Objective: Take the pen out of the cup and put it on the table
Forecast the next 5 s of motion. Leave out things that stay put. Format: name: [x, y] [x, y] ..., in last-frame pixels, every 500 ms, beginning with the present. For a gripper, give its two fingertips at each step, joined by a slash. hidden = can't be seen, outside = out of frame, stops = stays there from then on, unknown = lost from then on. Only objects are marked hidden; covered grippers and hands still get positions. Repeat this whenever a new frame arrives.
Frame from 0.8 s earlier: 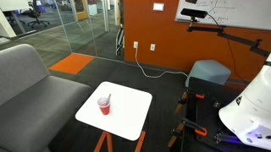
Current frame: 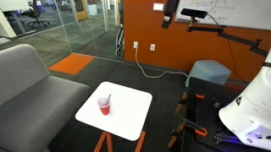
gripper: [166, 23]/[163, 28] [130, 62]/[131, 73] [109, 79]/[111, 91] [106, 81]/[109, 92] [105, 84]/[110, 97] [102, 97]/[106, 105] [100, 95]/[104, 103] [102, 98]/[104, 103] [103, 98]/[105, 102] stops

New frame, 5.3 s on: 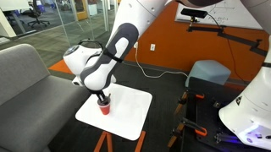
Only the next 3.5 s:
pen with orange cap: [108, 103] [108, 103] [108, 99] [111, 93] [116, 88] [121, 87] [125, 92] [126, 98]
gripper: [105, 100]/[106, 103] [106, 102]/[106, 103] [109, 100]/[110, 101] [105, 89]/[105, 91] [110, 84]/[110, 85] [121, 85]/[121, 86] [125, 87]/[124, 89] [127, 99]/[126, 100]

